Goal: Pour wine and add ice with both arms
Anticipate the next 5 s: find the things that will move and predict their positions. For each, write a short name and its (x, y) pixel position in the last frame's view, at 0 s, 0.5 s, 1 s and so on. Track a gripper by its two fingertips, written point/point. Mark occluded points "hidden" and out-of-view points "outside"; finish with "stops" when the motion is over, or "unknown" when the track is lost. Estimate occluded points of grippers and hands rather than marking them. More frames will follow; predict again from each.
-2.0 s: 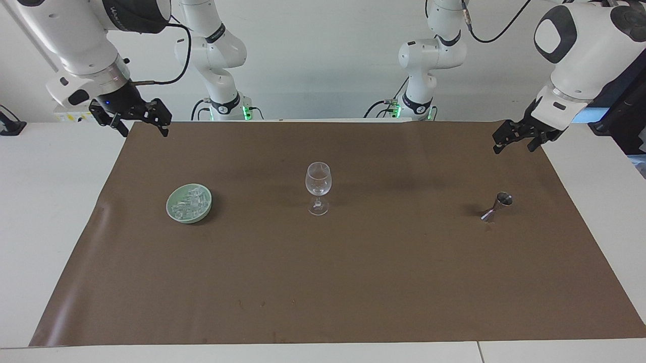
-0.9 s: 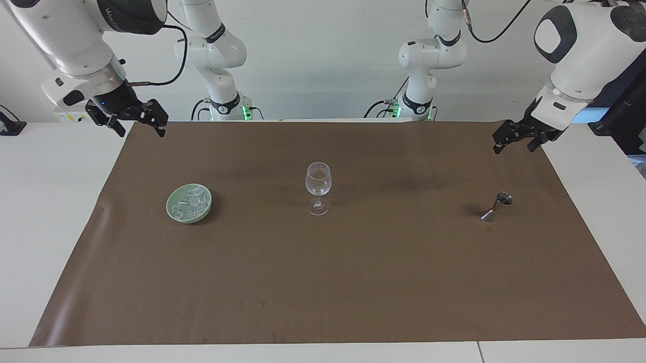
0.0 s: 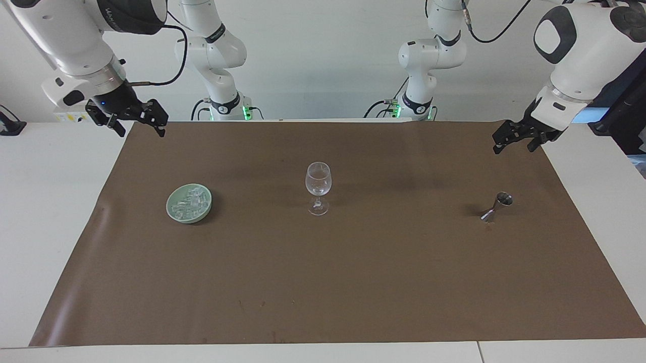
robot's left gripper: (498, 151)/(530, 149) (501, 175)/(533, 173) (504, 207)/(535, 204) (520, 200)/(537, 184) (512, 205)/(518, 180) (511, 207)/(513, 182) (529, 210)/(519, 185) (527, 220)/(514, 195) (512, 213)/(498, 189) (507, 214)/(489, 193) (506, 216)/(486, 195)

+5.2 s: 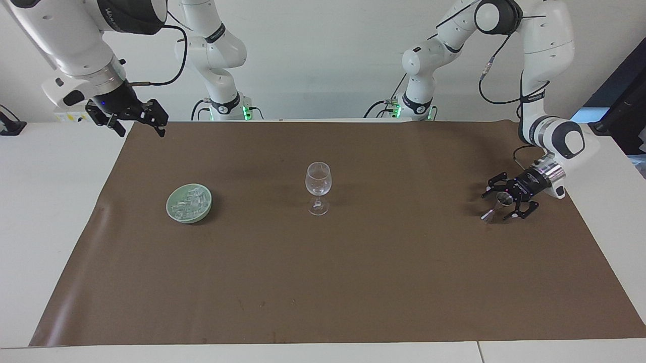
metal jigger: (497, 207) (497, 207) (497, 207) (498, 207) (492, 201) (463, 191) (419, 183) (369, 178) (352, 175) (347, 175) (346, 178)
robot's left gripper: (504, 219)/(484, 198) (506, 220)/(485, 200) (497, 219)/(485, 208) (497, 218)/(492, 213) (493, 211)/(488, 205) (457, 200)/(453, 194) (415, 194)/(412, 188) (365, 189)/(363, 182) (352, 186)/(351, 180) (346, 184)/(346, 179) (346, 187)/(346, 182)

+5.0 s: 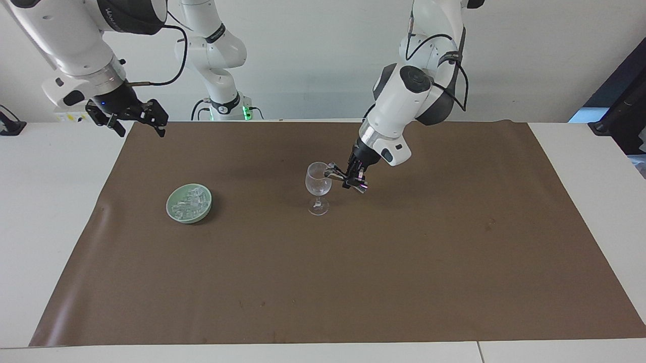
metal jigger: (346, 178) (347, 178) (348, 175) (343, 171) (343, 168) (343, 168) (343, 167) (351, 171) (400, 185) (454, 199) (497, 207)
robot's left gripper: (346, 187)/(346, 182) (347, 188)/(348, 183) (348, 184)/(349, 179) (343, 180)/(345, 176) (345, 178)/(346, 174) (345, 177)/(346, 173) (347, 177)/(348, 173) (349, 179)/(350, 174) (394, 196)/(393, 190) (461, 211)/(456, 205) (496, 217)/(490, 211)
robot's right gripper: (124, 134)/(161, 134) (124, 134)/(161, 134) (124, 134)/(161, 134) (124, 134)/(161, 134) (124, 134)/(161, 134) (124, 134)/(161, 134) (124, 134)/(161, 134) (127, 135)/(164, 135) (142, 153)/(178, 152) (161, 178)/(193, 177) (174, 192)/(200, 190)

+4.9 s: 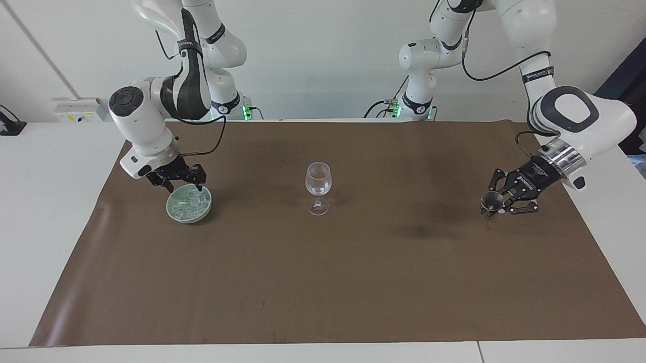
metal jigger: (491, 205) (516, 211) (514, 208) (505, 207) (499, 208) (500, 213) stops
clear ice cube: (192, 202) (192, 202) (192, 202) (192, 202) (192, 202) (192, 203) (192, 203) (191, 200) (191, 187) (247, 158) (295, 154)
robot's left gripper: (490, 216)/(484, 209) (514, 222)/(508, 216) (514, 217)/(508, 212) (503, 215)/(497, 211) (498, 217)/(492, 213) (500, 222)/(494, 218) (501, 224)/(491, 218) (508, 217)/(483, 201) (514, 198)/(497, 180) (527, 193)/(523, 174) (536, 191)/(538, 170)
robot's right gripper: (172, 191)/(200, 189) (177, 197)/(201, 196) (181, 205)/(202, 203) (179, 205)/(200, 203) (181, 205)/(200, 203) (185, 205)/(198, 203) (188, 204)/(196, 203) (187, 202)/(195, 201) (188, 188)/(196, 187) (244, 160)/(253, 160) (301, 155)/(310, 155)

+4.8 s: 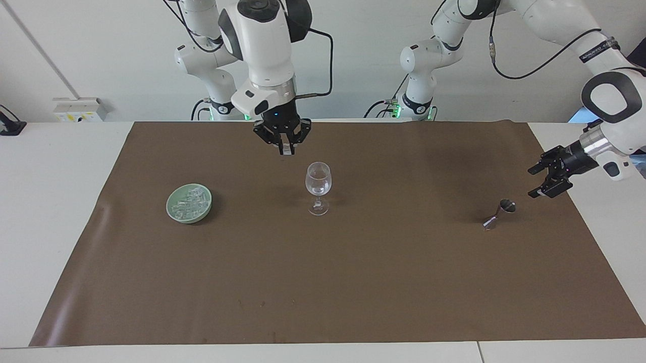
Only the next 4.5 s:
clear ice cube: (287, 150) (308, 160) (319, 163) (320, 172) (319, 185) stops
robot's left gripper: (532, 195)/(532, 173) (521, 192)/(529, 172) (510, 205)/(520, 186) (505, 192)/(530, 181) (504, 152)/(536, 150) (495, 139)/(528, 139) stops
robot's right gripper: (283, 153)/(292, 153) (314, 164)/(322, 163) (314, 166)/(323, 166) (310, 165)/(326, 164) (298, 163)/(317, 163) (225, 154)/(261, 157) (150, 129)/(188, 133) (139, 126)/(176, 130) (128, 122)/(165, 126) (121, 121)/(158, 124)

